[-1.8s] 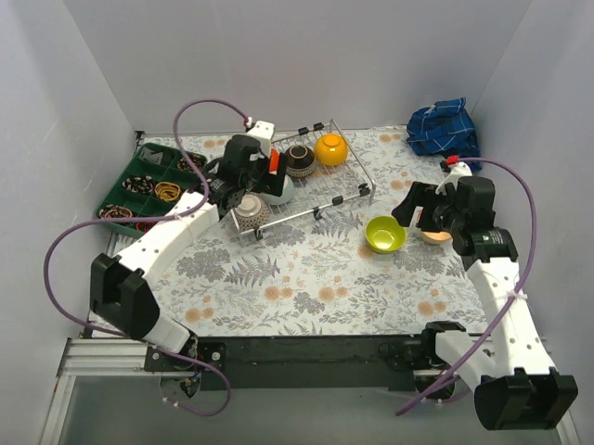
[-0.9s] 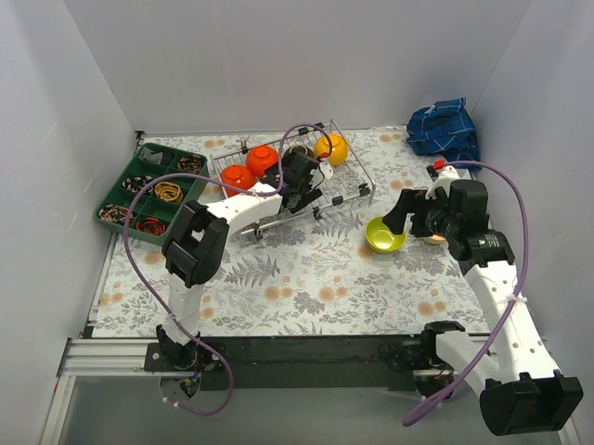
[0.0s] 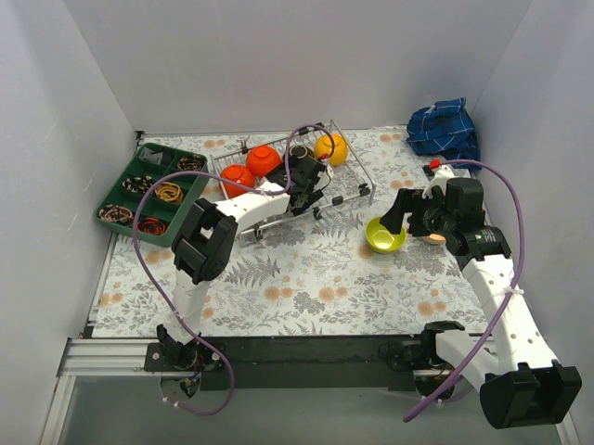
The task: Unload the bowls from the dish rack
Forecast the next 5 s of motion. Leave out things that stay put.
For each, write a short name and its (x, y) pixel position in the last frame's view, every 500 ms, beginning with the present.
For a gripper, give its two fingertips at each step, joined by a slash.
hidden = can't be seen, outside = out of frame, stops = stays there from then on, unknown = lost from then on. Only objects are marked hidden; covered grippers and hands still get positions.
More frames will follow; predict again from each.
pale green bowl: hidden hidden (276, 186) hidden hidden hidden (270, 178) (289, 181) (307, 185) (322, 201) (337, 217)
robot's left gripper: (272, 177)/(290, 201) (271, 178)/(289, 201) (276, 180)/(292, 199) (280, 179)/(295, 196) (284, 180)/(301, 195) (279, 176)/(299, 186) (271, 172)/(293, 173) (276, 163)/(294, 154) (291, 184)/(303, 169) (294, 189)/(303, 173) (293, 198)/(303, 181)
robot's right gripper: (381, 219)/(407, 218) (380, 219)/(405, 218) (379, 217)/(404, 217) (378, 214)/(402, 213) (375, 213)/(398, 212) (368, 215)/(388, 213) (349, 215)/(366, 212) (324, 207)/(339, 200) (310, 190)/(324, 180) (297, 201)/(301, 197) (304, 207)/(304, 207)

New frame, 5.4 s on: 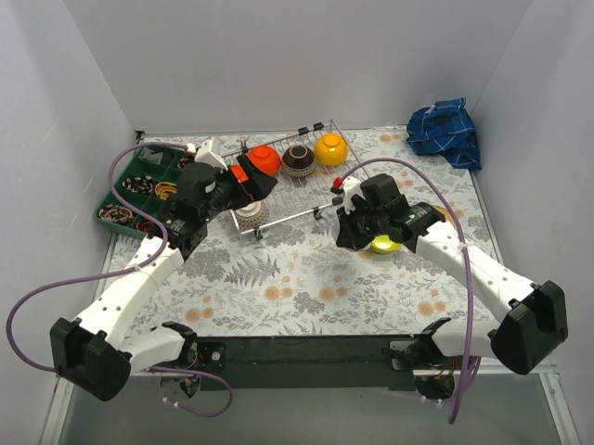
pale green bowl: (351, 232) (361, 249) (367, 249) (371, 247) (373, 245) (373, 245) (373, 245) (373, 245) (373, 245) hidden hidden
brown and white patterned bowl: (251, 211) (251, 211) (251, 211) (251, 211) (251, 211) (251, 211) (255, 207) (260, 203) (262, 200) hidden hidden
lime green bowl: (385, 235) hidden (392, 227) (396, 219) stops
robot's left gripper: (249, 189)/(275, 179) (222, 206)/(254, 198) (217, 209)/(249, 202) (219, 212)/(252, 208) (229, 201)/(262, 201) (246, 208)/(278, 211) (256, 202)/(287, 205) (265, 184)/(296, 192) (253, 175)/(282, 188) (259, 182)/(285, 198) (257, 186)/(281, 203)
robot's right gripper: (338, 242)/(338, 242) (341, 263)/(341, 263) (354, 259)/(354, 259) (362, 258)/(364, 256) (348, 256)/(371, 243) (341, 245)/(366, 234) (343, 248)/(367, 236) (346, 248)/(370, 236) (346, 251)/(370, 240) (350, 255)/(374, 243) (351, 257)/(375, 245)

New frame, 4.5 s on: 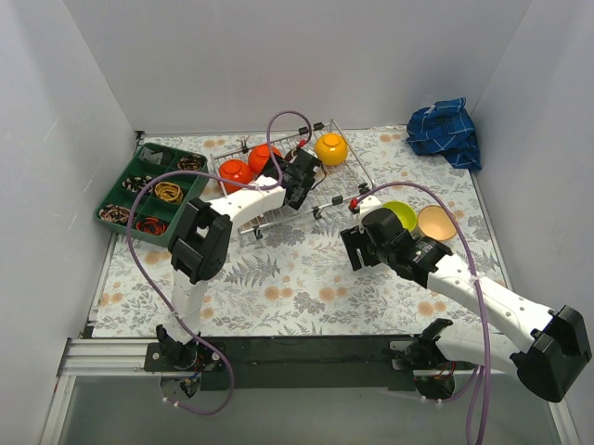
brown and white patterned bowl: hidden hidden hidden (259, 197) (259, 197) (257, 195) hidden hidden hidden (278, 175) (291, 177)
robot's left gripper: (259, 182)/(284, 197) (257, 186)/(281, 203) (258, 187)/(282, 204) (256, 187)/(279, 203) (256, 189)/(277, 203) (260, 189)/(277, 202) (269, 184)/(288, 196) (271, 178)/(292, 187) (262, 163)/(287, 163) (265, 167)/(287, 160) (282, 174)/(299, 162)
robot's right gripper: (350, 255)/(374, 243) (351, 257)/(375, 245) (352, 259)/(376, 247) (353, 258)/(378, 246) (354, 258)/(378, 246) (354, 258)/(378, 246) (350, 258)/(374, 245) (338, 251)/(360, 239) (315, 234)/(335, 223) (300, 206)/(317, 196) (287, 190)/(303, 179)

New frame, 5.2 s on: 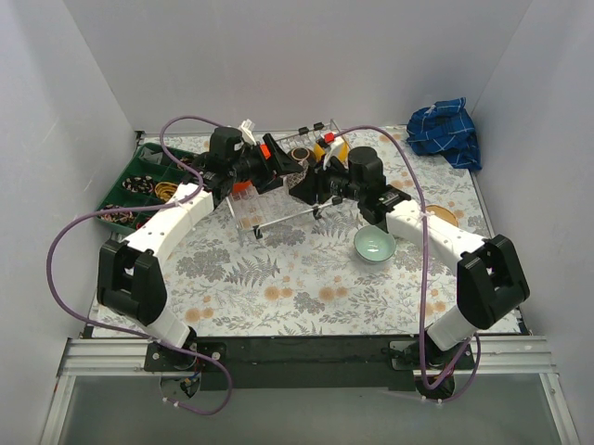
brown and white patterned bowl: (298, 178) (318, 190) (382, 235) (382, 243) (379, 243) stops
robot's left gripper: (287, 181)/(302, 168) (282, 182)/(300, 171) (238, 188)/(267, 183) (230, 198)/(260, 194) (229, 200)/(259, 196) (236, 200)/(266, 196) (252, 188)/(280, 176) (278, 182)/(296, 158) (283, 176)/(297, 152) (286, 178)/(301, 155) (289, 172)/(300, 155)
robot's right gripper: (290, 190)/(296, 185) (306, 198)/(306, 198) (363, 239)/(363, 239) (364, 250)/(364, 250) (358, 251)/(367, 248) (352, 247)/(363, 244) (338, 214)/(365, 206) (348, 220)/(378, 213) (356, 226)/(386, 220) (359, 229)/(389, 222) (358, 231)/(386, 223)

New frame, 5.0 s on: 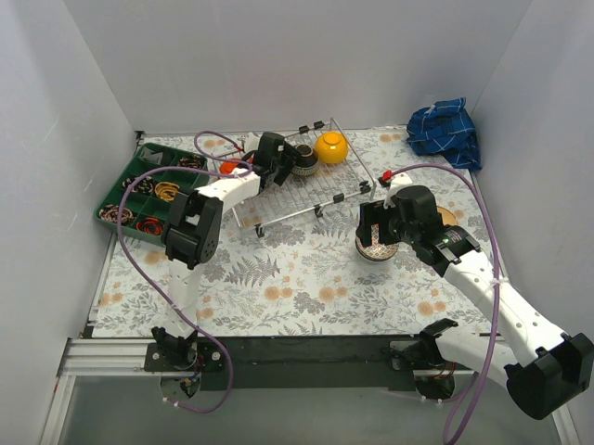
dark bowl with beige interior: (303, 160) (297, 166) (287, 170) (280, 169) hidden (303, 224) (309, 236) (312, 238) (315, 238) (333, 231) (371, 221)
robot's left gripper: (289, 172)/(300, 155) (284, 176)/(297, 160) (270, 172)/(289, 161) (258, 162)/(281, 166) (276, 191)/(292, 210) (301, 221)/(309, 243) (309, 230)/(315, 249) (313, 235)/(317, 253) (318, 240)/(320, 258) (309, 231)/(319, 259) (308, 230)/(333, 258)
robot's right gripper: (358, 231)/(386, 223) (356, 234)/(384, 226) (354, 235)/(381, 228) (349, 233)/(376, 226) (343, 215)/(371, 211) (335, 209)/(363, 207) (326, 214)/(352, 215) (317, 235)/(337, 235) (326, 241)/(326, 241) (344, 218)/(346, 218) (383, 216)/(385, 216)

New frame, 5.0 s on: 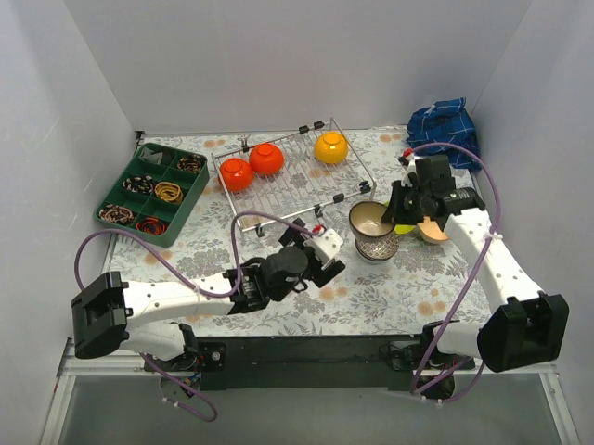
dark bowl with beige interior: (371, 221) (376, 237) stops
robot's left gripper: (307, 230)/(333, 257) (292, 229)/(324, 239) (289, 233)/(321, 240) (289, 227)/(322, 234) (286, 220)/(319, 226) (256, 179)/(290, 179) (233, 162)/(259, 177) (232, 157)/(253, 174) (233, 165)/(253, 181) (233, 165)/(252, 180) (244, 167)/(261, 181)
robot's right gripper: (384, 219)/(385, 219) (389, 234)/(390, 234) (387, 232)/(395, 232) (397, 231)/(398, 231) (397, 238)/(400, 238) (384, 216)/(406, 216) (377, 221)/(402, 217) stops

